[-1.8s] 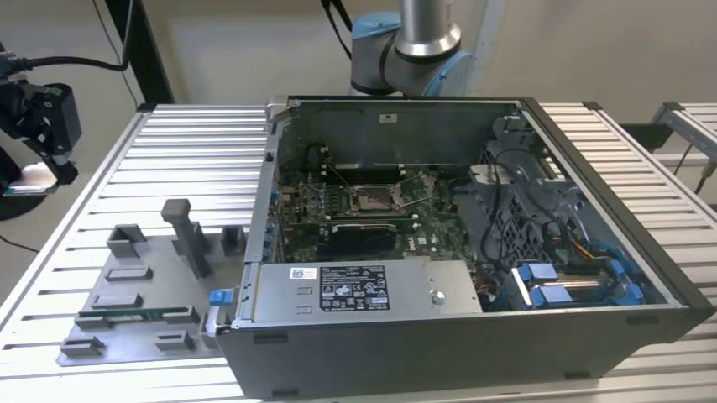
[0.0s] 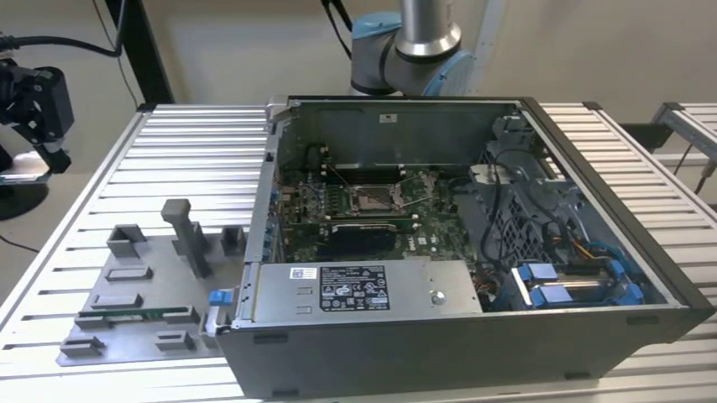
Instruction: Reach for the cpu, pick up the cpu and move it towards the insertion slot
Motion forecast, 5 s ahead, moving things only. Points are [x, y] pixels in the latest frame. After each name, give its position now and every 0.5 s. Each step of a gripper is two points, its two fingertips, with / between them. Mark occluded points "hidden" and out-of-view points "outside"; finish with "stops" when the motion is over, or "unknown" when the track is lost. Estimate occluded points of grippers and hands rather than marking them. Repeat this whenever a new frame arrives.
square metallic CPU: [24, 169] [28, 168] [37, 168] [49, 167] [59, 166] [69, 166] [71, 166] [73, 166] stops
gripper: [32, 169]/[32, 169] [35, 169]/[35, 169] [45, 169]/[45, 169] [57, 169]/[57, 169] [69, 169]/[69, 169] [79, 168]/[79, 168] stops

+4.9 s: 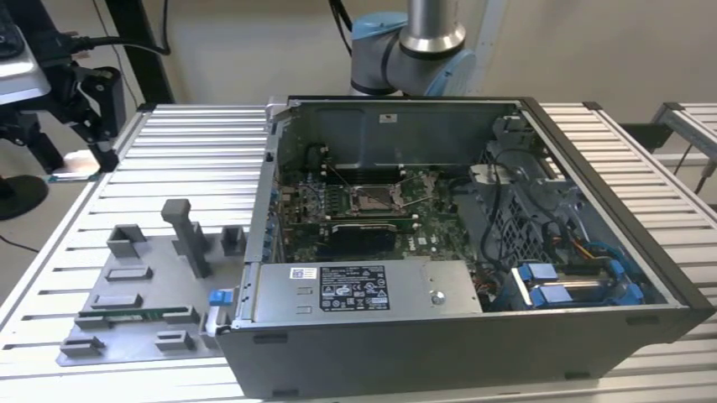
square metallic CPU: [77, 166] [82, 166] [90, 165] [101, 165] [113, 165] [124, 165] [135, 164] [146, 163] [154, 163] [163, 163] [172, 163]
gripper: [84, 168]/[84, 168] [85, 168]/[85, 168] [95, 168]/[95, 168] [108, 168]/[108, 168] [120, 168]/[120, 168] [131, 167]/[131, 167] [142, 167]/[142, 167] [152, 167]/[152, 167] [161, 167]/[161, 167] [171, 167]/[171, 167] [179, 167]/[179, 167]

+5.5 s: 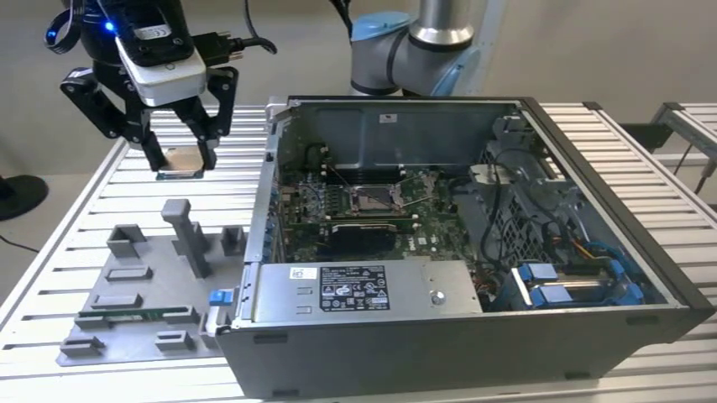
square metallic CPU: [180, 162] [189, 162] [197, 162] [206, 162] [216, 162] [228, 161] [241, 161] [253, 160] [261, 160] [271, 160] [282, 160]
gripper: [187, 166]/[187, 166] [195, 166]/[195, 166] [203, 166]/[203, 166] [211, 166]/[211, 166] [220, 166]/[220, 166] [228, 166]/[228, 166] [248, 165]/[248, 165] [258, 165]/[258, 165] [267, 165]/[267, 165] [276, 165]/[276, 165] [285, 164]/[285, 164]

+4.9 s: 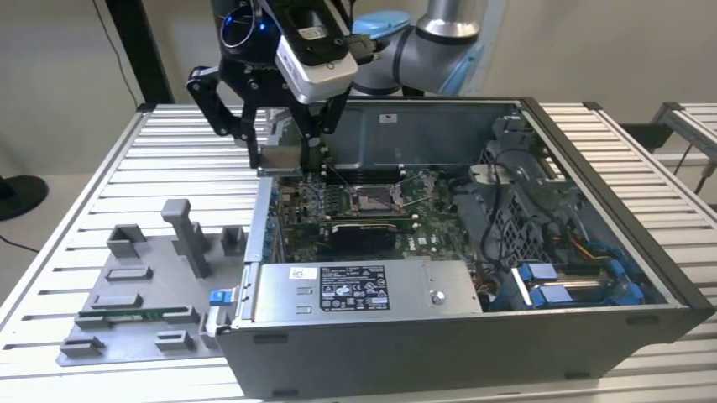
square metallic CPU: [280, 160] [290, 159] [299, 159] [308, 159] [318, 159] [328, 159] [338, 159] [349, 159] [361, 159] [374, 158] [386, 158]
gripper: [283, 165]/[283, 165] [293, 164]/[293, 164] [302, 164]/[302, 164] [311, 164]/[311, 164] [320, 164]/[320, 164] [329, 164]/[329, 164] [339, 163]/[339, 163] [349, 163]/[349, 163] [360, 163]/[360, 163] [372, 163]/[372, 163] [386, 162]/[386, 162]

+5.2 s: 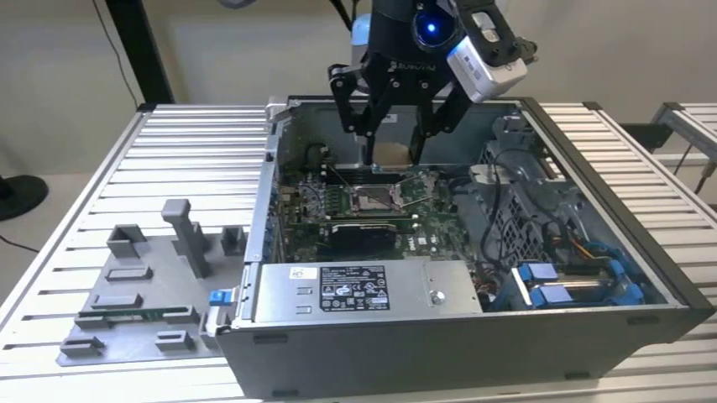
square metallic CPU: [391, 158] [402, 158] [414, 158] [424, 158] [435, 157] [439, 157] [438, 154] [432, 149] [424, 142] [416, 137] [408, 131]
gripper: [391, 162]/[391, 162] [402, 162]/[402, 162] [412, 162]/[412, 162] [423, 162]/[423, 162] [432, 162]/[432, 162] [436, 162]/[436, 162] [435, 160]/[435, 160] [431, 153]/[431, 153] [422, 148]/[422, 148] [414, 142]/[414, 142] [406, 136]/[406, 136]

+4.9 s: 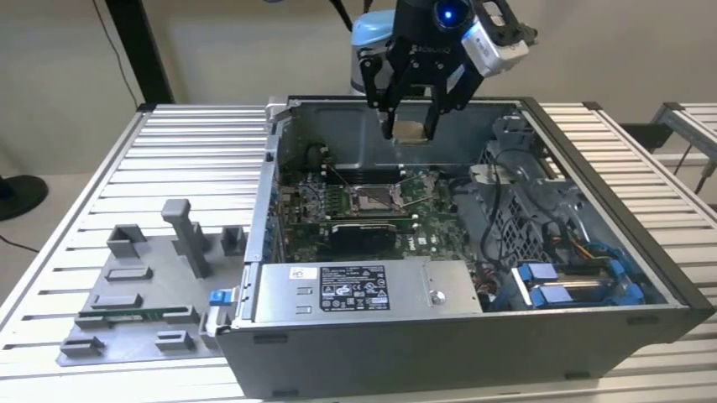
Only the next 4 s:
square metallic CPU: [409, 132] [404, 126] [399, 120] [394, 113] [390, 107] [387, 102] [384, 97] stops
gripper: [408, 137]/[408, 137] [402, 131]/[402, 131] [397, 125]/[397, 125] [393, 118]/[393, 118] [390, 111]/[390, 111] [386, 105]/[386, 105] [383, 100]/[383, 100] stops

